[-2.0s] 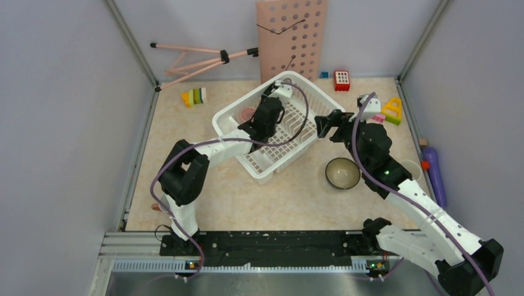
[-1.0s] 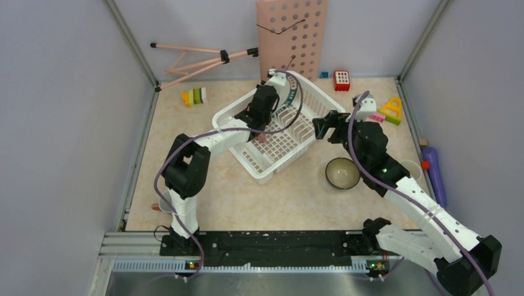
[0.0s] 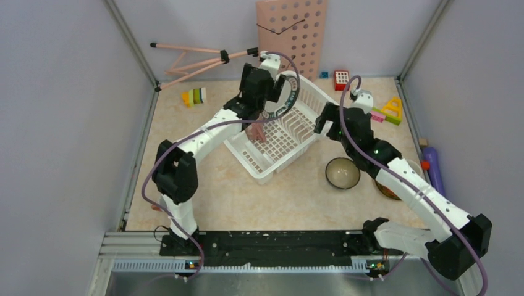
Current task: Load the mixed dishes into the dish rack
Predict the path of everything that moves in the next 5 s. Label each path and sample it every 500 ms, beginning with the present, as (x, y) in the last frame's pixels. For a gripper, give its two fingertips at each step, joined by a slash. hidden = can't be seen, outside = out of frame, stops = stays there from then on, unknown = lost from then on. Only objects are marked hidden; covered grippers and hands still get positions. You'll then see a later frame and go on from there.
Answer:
blue bowl with beige interior: (342, 173) (342, 173) (342, 173) (342, 173) (342, 173) (343, 173) (348, 159) (339, 135) (306, 116) (301, 115) (302, 113)
robot's left gripper: (250, 79)/(273, 86) (248, 78)/(268, 80) (262, 102)/(277, 102) (244, 111)/(261, 111) (229, 115)/(248, 114) (228, 118)/(247, 118) (238, 120)/(256, 121) (274, 127)/(286, 128) (280, 115)/(287, 117) (283, 116)/(293, 116) (286, 116)/(295, 116)
robot's right gripper: (319, 119)/(343, 125) (330, 128)/(355, 137) (341, 150)/(365, 159) (343, 180)/(361, 190) (343, 185)/(351, 190) (354, 186)/(355, 186) (364, 170)/(365, 170) (354, 141)/(354, 141) (314, 123)/(315, 123) stops

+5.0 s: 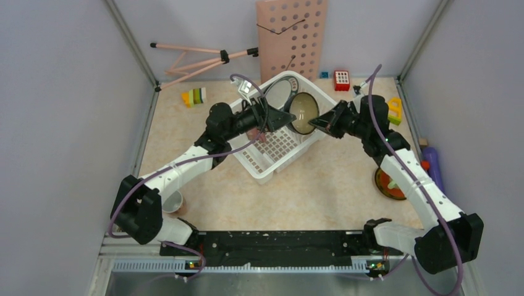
blue bowl with beige interior: (302, 113) (302, 111) (296, 123) (272, 131) (277, 147) stops
robot's left gripper: (286, 115)/(295, 116) (288, 115)/(295, 116) (280, 118)/(292, 119) (283, 113)/(283, 113) (275, 116)/(275, 116) (227, 126)/(244, 126) (190, 155)/(213, 145) (182, 178)/(201, 165) (170, 187)/(184, 173) (170, 184)/(182, 171) (167, 184)/(179, 169)
robot's right gripper: (311, 121)/(311, 122) (311, 119)/(311, 120) (307, 112)/(319, 123) (325, 113)/(342, 123) (308, 120)/(325, 125) (294, 126)/(315, 126) (309, 137)/(332, 137) (308, 145)/(331, 144) (305, 147)/(326, 146) stops

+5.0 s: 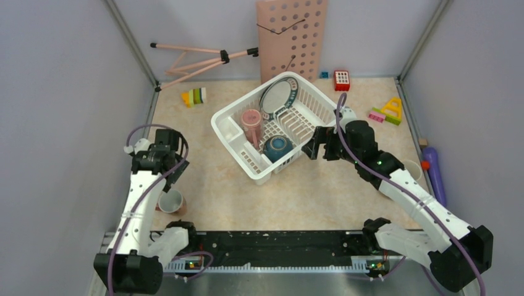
salmon mug with white interior: (171, 203) (172, 203) (174, 200) (173, 176) (194, 137) (216, 116) (238, 117) (251, 117) (253, 115) (258, 117) (262, 116)
robot's left gripper: (168, 185)/(180, 170) (180, 194)/(184, 187) (184, 196)/(185, 194) (175, 166)/(177, 163) (200, 133)/(202, 131) (217, 113)/(218, 113) (238, 109)/(238, 108) (252, 118)/(253, 118) (254, 116)/(255, 116) (259, 117)/(259, 118) (250, 111)/(260, 118)
robot's right gripper: (303, 147)/(324, 146) (304, 147)/(325, 145) (304, 146)/(325, 145) (302, 148)/(322, 146) (288, 137)/(302, 131) (281, 119)/(289, 115) (264, 108)/(267, 111) (259, 103)/(264, 119) (255, 108)/(258, 125) (254, 108)/(255, 123) (257, 109)/(260, 120)

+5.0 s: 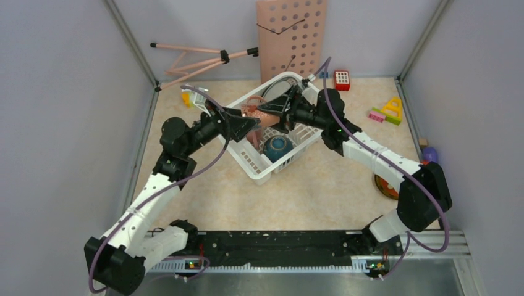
salmon mug with white interior: (262, 116) (267, 122) (256, 140) (251, 152) (249, 153) (249, 153) (247, 155) stops
robot's left gripper: (248, 112)/(259, 118) (199, 126)/(220, 117) (188, 135)/(208, 122) (184, 138)/(200, 126) (190, 136)/(202, 129) (193, 139)/(213, 130) (190, 136)/(203, 129) (189, 135)/(199, 129) (195, 135)/(204, 130) (203, 134)/(219, 128) (204, 136)/(223, 130)
robot's right gripper: (258, 109)/(262, 120) (263, 117)/(278, 120) (249, 136)/(264, 130) (246, 151)/(259, 143) (244, 152)/(259, 144) (240, 154)/(255, 146) (237, 159)/(255, 145) (236, 154)/(254, 138) (283, 134)/(306, 125) (320, 111)/(344, 112) (321, 100)/(343, 103)

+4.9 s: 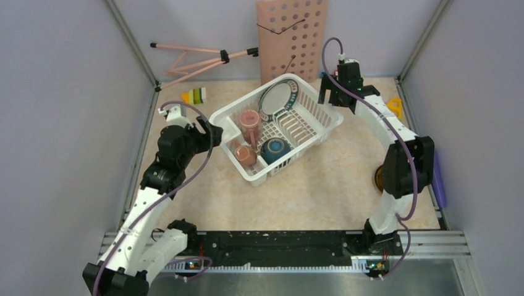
light green mug: hidden hidden hidden (405, 174) (405, 174) (405, 174) (402, 177) (399, 165) (359, 126) (323, 114) (304, 119)
robot's left gripper: (203, 135)/(221, 129) (207, 145)/(227, 137) (204, 152)/(223, 142) (211, 145)/(228, 137) (222, 147)/(240, 142) (224, 149)/(242, 145) (222, 149)/(240, 145) (221, 150)/(240, 146) (224, 144)/(243, 139) (249, 135)/(258, 118) (267, 117)/(267, 102)
robot's right gripper: (322, 99)/(345, 102) (311, 114)/(331, 116) (308, 123)/(329, 127) (342, 117)/(365, 127) (387, 138)/(406, 158) (395, 156)/(407, 176) (397, 166)/(398, 168) (397, 156)/(397, 157) (362, 113)/(363, 114) (324, 111)/(325, 111) (306, 116)/(305, 116)

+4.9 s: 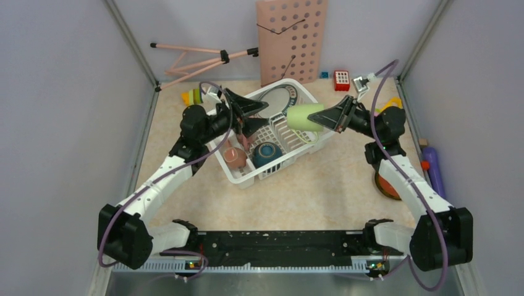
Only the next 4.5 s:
light green mug: (306, 119) (292, 123) (287, 126) (284, 132) (281, 135) (276, 129) (284, 122) (301, 132) (309, 133) (310, 135)
robot's left gripper: (266, 119)/(267, 103) (274, 122)/(276, 110) (279, 129)/(281, 118) (275, 135)/(280, 126) (270, 137)/(277, 129) (263, 135)/(275, 127) (271, 116)/(289, 116) (292, 122)/(308, 127) (300, 126)/(316, 131) (301, 127)/(319, 133)
robot's right gripper: (308, 115)/(308, 115) (296, 118)/(296, 118) (289, 121)/(289, 121) (288, 123)/(287, 124) (296, 127)/(298, 129) (301, 129)/(307, 135) (322, 115)/(338, 122) (335, 121)/(355, 130) (344, 124)/(366, 134) (344, 124)/(366, 134)

